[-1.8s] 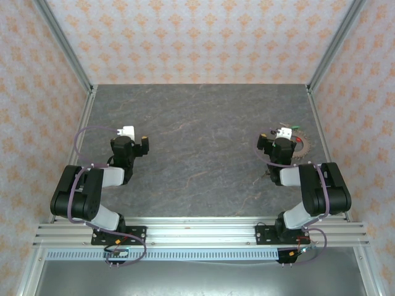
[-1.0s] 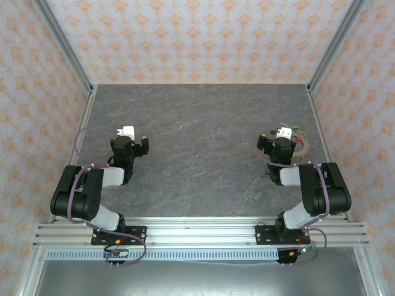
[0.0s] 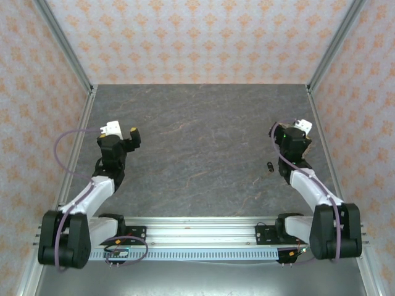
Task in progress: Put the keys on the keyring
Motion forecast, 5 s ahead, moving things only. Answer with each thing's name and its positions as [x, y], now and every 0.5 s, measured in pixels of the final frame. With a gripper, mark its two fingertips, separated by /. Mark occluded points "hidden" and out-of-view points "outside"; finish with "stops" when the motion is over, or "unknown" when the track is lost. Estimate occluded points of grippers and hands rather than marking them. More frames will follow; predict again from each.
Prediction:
metal keyring disc with tagged keys: [296, 144] [296, 144] [289, 142] [264, 144] [220, 154] [207, 166] stops
robot's left gripper: [109, 134]/[132, 129] [111, 145]/[131, 136] [122, 149]/[140, 141] [127, 155]/[144, 147] [130, 159]/[146, 151] [131, 160]/[147, 152] [133, 165]/[148, 155] [138, 164]/[153, 155] [149, 166]/[163, 159] [180, 161]/[190, 160] [195, 166]/[200, 165]
robot's right gripper: [281, 125]/[301, 136] [280, 137]/[292, 146] [275, 134]/[285, 141] [237, 138]/[248, 139] [194, 154]/[205, 154] [182, 168]/[191, 169] [215, 157]/[225, 161] [218, 161]/[229, 164] [220, 162]/[231, 166] [218, 161]/[226, 165] [219, 160]/[224, 163]

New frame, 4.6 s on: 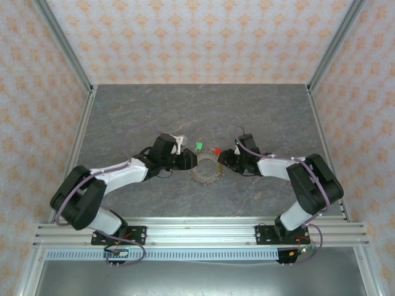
metal keyring disc with tagged keys: [206, 168] [207, 166] [208, 162] [208, 150] [209, 140] [206, 136] [205, 132] [193, 142] [193, 152] [193, 157] [192, 156]
robot's left gripper: [190, 161]/[197, 161] [195, 165]/[199, 165] [191, 161]/[198, 161] [176, 158]/[191, 150] [190, 153]/[200, 144] [201, 143]/[203, 140] [197, 135]/[198, 135] [184, 143]/[186, 144] [186, 151]/[188, 152] stops
robot's right gripper: [219, 160]/[225, 163] [219, 160]/[224, 163] [218, 159]/[219, 160] [222, 151]/[223, 151] [227, 138]/[228, 139] [223, 137]/[223, 137] [228, 139]/[232, 142] [230, 149]/[238, 145] [217, 164]/[221, 158] [214, 168]/[216, 163] [214, 172]/[216, 169]

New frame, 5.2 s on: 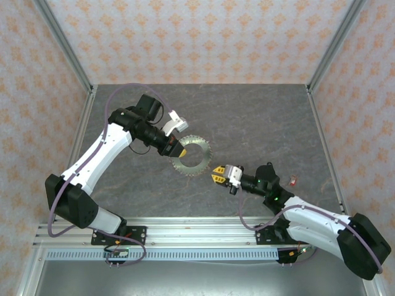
metal keyring disc with tagged keys: [191, 155] [191, 155] [191, 155] [191, 155] [191, 155] [191, 155] [191, 155] [191, 155] [191, 155] [192, 158] [192, 165]
robot's left gripper: [184, 152]/[185, 153] [184, 152]/[185, 153] [184, 152]/[185, 153] [184, 152]/[185, 153] [184, 152]/[185, 153] [184, 152]/[185, 153] [184, 152]/[185, 153] [184, 151]/[185, 152] [184, 151]/[185, 152] [184, 152]/[185, 153] [182, 165]/[185, 165]
robot's right gripper: [213, 175]/[214, 171] [209, 173]/[211, 170] [208, 172]/[209, 169] [206, 174]/[207, 170] [207, 170]/[209, 165] [207, 171]/[209, 166] [207, 168]/[208, 165] [207, 165]/[209, 162] [208, 164]/[208, 163] [210, 163]/[210, 163] [211, 170]/[211, 170]

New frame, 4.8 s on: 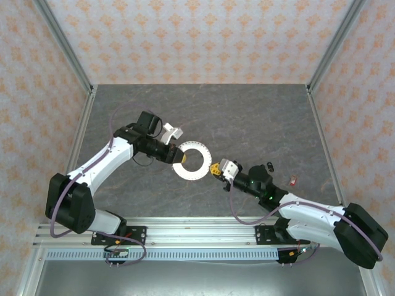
metal keyring disc with tagged keys: [192, 160] [193, 171] [194, 180] [194, 177] [193, 177] [197, 176] stops
robot's left gripper: [183, 160]/[185, 160] [179, 173]/[183, 173] [172, 173]/[178, 173] [164, 153]/[175, 159] [188, 158]/[191, 163] [204, 168]/[205, 170] [207, 165]/[208, 169] [208, 163]/[209, 167] stops
robot's right gripper: [211, 167]/[211, 167] [211, 177]/[211, 177] [209, 183]/[209, 183] [206, 168]/[206, 168] [203, 168]/[203, 168] [211, 165]/[211, 165] [211, 162]/[211, 162] [210, 166]/[210, 166] stops

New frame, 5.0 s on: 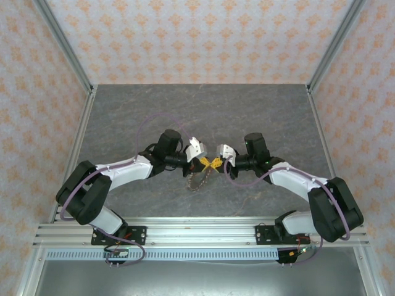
metal keyring disc with tagged keys: [199, 175] [203, 175] [206, 175] [208, 174] [209, 173] [209, 173] [208, 173] [205, 173] [198, 174] stops
robot's left gripper: [209, 165]/[209, 165] [207, 160]/[207, 164] [208, 161]/[209, 165] [209, 161]/[210, 164] [209, 160]/[209, 164] [209, 160]/[209, 163] [209, 161]/[209, 161] [204, 160]/[204, 160] [195, 163]/[195, 163] [193, 165]/[193, 165] [192, 166]/[192, 166]
robot's right gripper: [212, 165]/[212, 165] [212, 163]/[212, 163] [211, 162]/[211, 162] [210, 161]/[210, 161] [210, 161]/[210, 161] [210, 161]/[210, 161] [211, 161]/[211, 161] [219, 150]/[223, 144] [265, 158]/[272, 161] [270, 168]/[275, 172] [265, 163]/[272, 167]

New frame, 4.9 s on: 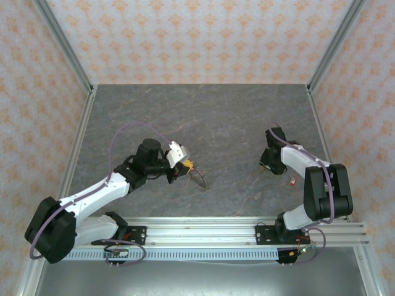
key with black tag: [270, 168] [270, 168] [270, 168] [269, 168] [268, 168] [268, 168] [268, 168] [245, 169] [222, 169] [211, 170] [202, 170]
robot's right gripper: [266, 164]/[273, 168] [267, 164]/[272, 166] [270, 166]/[270, 166] [268, 163]/[273, 165] [270, 164]/[273, 165] [270, 164]/[272, 164] [270, 164]/[271, 164] [259, 154]/[259, 154] [223, 161]/[223, 161] [211, 163]/[211, 163] [200, 166]/[200, 166]

